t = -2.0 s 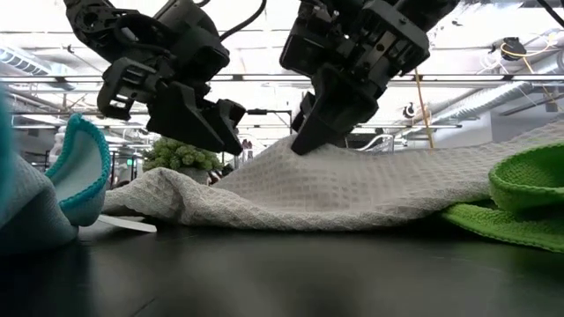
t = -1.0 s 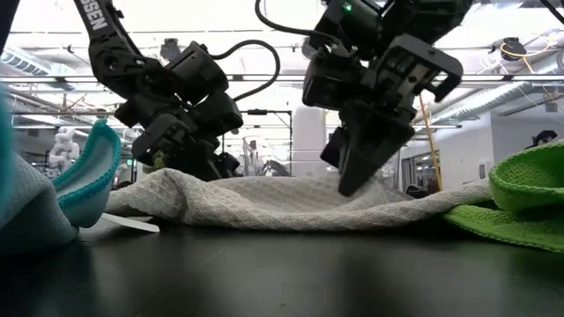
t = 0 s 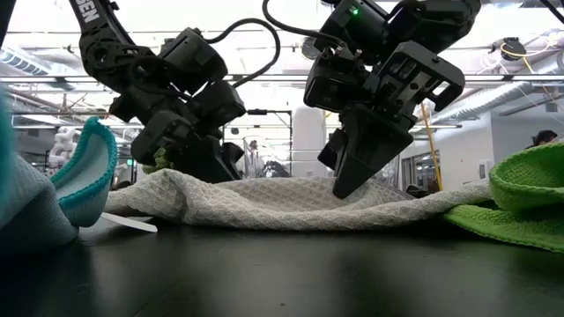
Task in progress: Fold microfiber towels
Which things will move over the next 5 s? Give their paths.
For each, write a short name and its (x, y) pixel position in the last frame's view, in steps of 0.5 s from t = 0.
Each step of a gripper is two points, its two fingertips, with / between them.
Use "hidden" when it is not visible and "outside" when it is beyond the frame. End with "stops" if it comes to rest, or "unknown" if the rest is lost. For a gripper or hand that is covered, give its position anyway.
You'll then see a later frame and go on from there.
left gripper: (227, 192)/(242, 188) (246, 186)/(254, 180) (223, 191)/(233, 187) (230, 185)/(241, 180) (230, 189)/(241, 183) (231, 192)/(241, 187) (241, 195)/(254, 188) (236, 196)/(249, 188) (241, 192)/(252, 186) stops

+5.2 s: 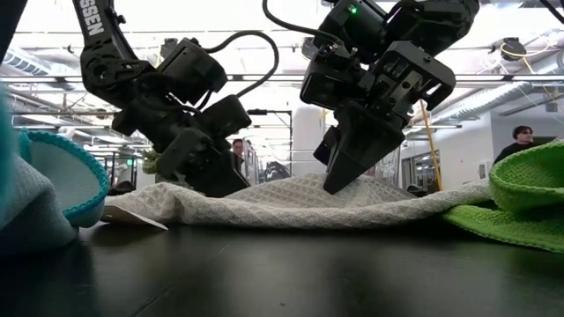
light grey waffle-weave towel: (298, 204) (295, 204) (295, 204) (290, 200) (283, 197) (280, 197) (280, 198) (280, 198) (280, 199) (280, 199) (295, 203)
left gripper: (241, 195)/(252, 188) (234, 193)/(242, 188) (238, 191)/(245, 186) (234, 172)/(240, 168) (231, 166)/(236, 162) (228, 169)/(234, 165) (226, 172)/(232, 167) (225, 172)/(231, 168) (226, 171)/(231, 167) (226, 170)/(232, 166) (215, 174)/(222, 170)
right gripper: (330, 195)/(325, 188) (326, 196)/(322, 189) (327, 197)/(323, 190) (318, 190)/(314, 184) (298, 176)/(294, 170) (293, 158)/(289, 153) (312, 166)/(306, 160) (336, 181)/(327, 175) (355, 183)/(347, 177) (374, 186)/(368, 180) (424, 203)/(409, 198)

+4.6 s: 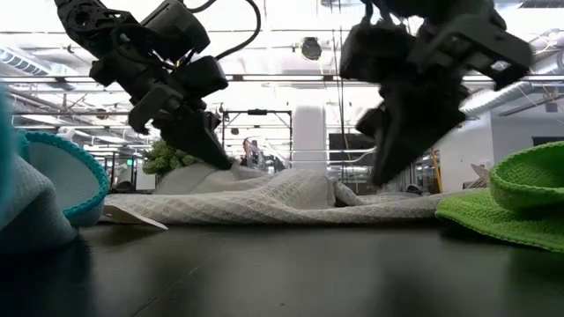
light grey waffle-weave towel: (280, 199) (299, 204) (314, 209) (319, 212) (319, 212) (319, 212) (319, 212) (319, 210) (319, 207) (318, 204) (318, 202)
left gripper: (227, 170)/(232, 166) (213, 175)/(220, 172) (207, 175)/(215, 171) (202, 162)/(210, 158) (182, 174)/(189, 171) (165, 197)/(174, 195) (161, 205)/(170, 202) (163, 205)/(173, 202) (175, 173)/(191, 173) (189, 174)/(203, 173) (204, 175)/(215, 172)
right gripper: (378, 187)/(372, 180) (436, 207)/(419, 202) (457, 219)/(436, 214) (413, 199)/(401, 194) (354, 176)/(348, 171) (330, 171)/(349, 164) (336, 195)/(367, 182) (321, 180)/(354, 179) (309, 172)/(343, 173) (307, 161)/(339, 168) (305, 150)/(336, 163)

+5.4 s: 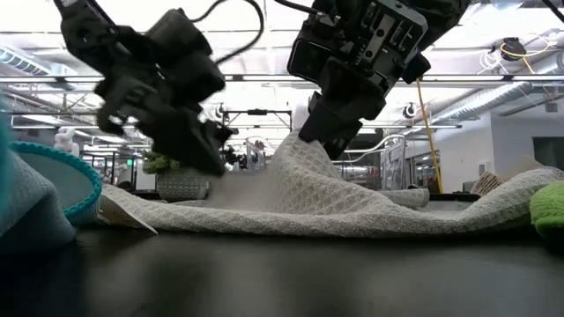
light grey waffle-weave towel: (317, 200) (306, 193) (296, 188) (286, 185) (272, 178) (269, 175) (265, 171) (264, 171) (263, 171) (264, 171) (269, 169)
left gripper: (216, 176)/(225, 172) (183, 149)/(191, 143) (165, 127)/(172, 120) (165, 110)/(172, 104) (159, 89)/(167, 82) (157, 81)/(165, 74) (155, 73)/(163, 67) (165, 68)/(174, 62) (179, 63)/(188, 57) (189, 62)/(198, 56) (192, 66)/(200, 59)
right gripper: (303, 141)/(333, 159) (306, 143)/(334, 160) (306, 151)/(335, 165) (295, 156)/(328, 167) (259, 121)/(303, 142) (255, 111)/(293, 132) (251, 101)/(284, 122) (243, 91)/(276, 120) (234, 81)/(268, 121) (235, 79)/(269, 121) (251, 89)/(282, 119)

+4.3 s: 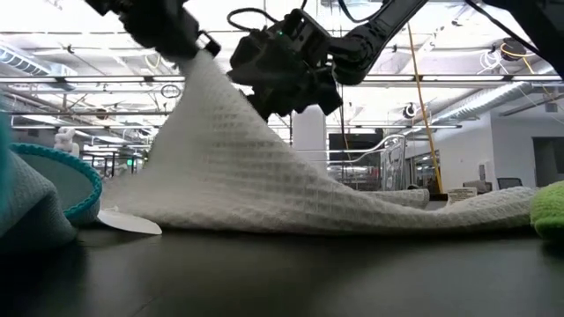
light grey waffle-weave towel: (263, 172) (267, 170) (272, 167) (266, 165) (260, 167) (253, 161) (269, 162) (282, 162) (293, 161) (302, 170) (307, 181)
left gripper: (188, 61)/(196, 55) (191, 64)/(199, 58) (195, 68)/(202, 61) (184, 54)/(191, 48) (159, 53)/(166, 47) (142, 32)/(149, 27) (137, 40)/(144, 35) (153, 57)/(160, 52) (174, 75)/(180, 70) (193, 107)/(198, 104) (199, 129)/(204, 126)
right gripper: (229, 76)/(264, 122) (244, 85)/(277, 119) (260, 94)/(290, 117) (299, 131)/(329, 138) (363, 174)/(355, 165) (395, 197)/(385, 187) (381, 160)/(374, 151) (394, 159)/(390, 150) (417, 170)/(414, 161) (425, 175)/(423, 167) (424, 182)/(422, 174)

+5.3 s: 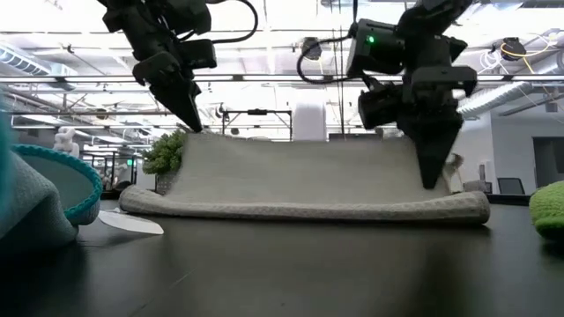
light grey waffle-weave towel: (307, 183) (310, 203) (310, 202) (310, 203) (308, 203) (308, 203) (308, 203) (308, 204) (317, 204) (327, 180) (311, 175)
left gripper: (197, 133)/(203, 129) (198, 132)/(204, 129) (184, 121)/(190, 116) (178, 122)/(184, 118) (145, 173)/(159, 167) (130, 173)/(148, 165) (121, 187)/(137, 179) (131, 187)/(148, 180) (150, 212)/(165, 205) (143, 213)/(160, 208) (140, 214)/(158, 209)
right gripper: (429, 189)/(426, 181) (429, 192)/(425, 183) (422, 168)/(414, 161) (421, 170)/(417, 163) (472, 141)/(440, 151) (481, 204)/(440, 200) (476, 210)/(435, 203) (473, 230)/(445, 210) (470, 230)/(464, 220) (389, 126)/(384, 118) (319, 89)/(314, 81)

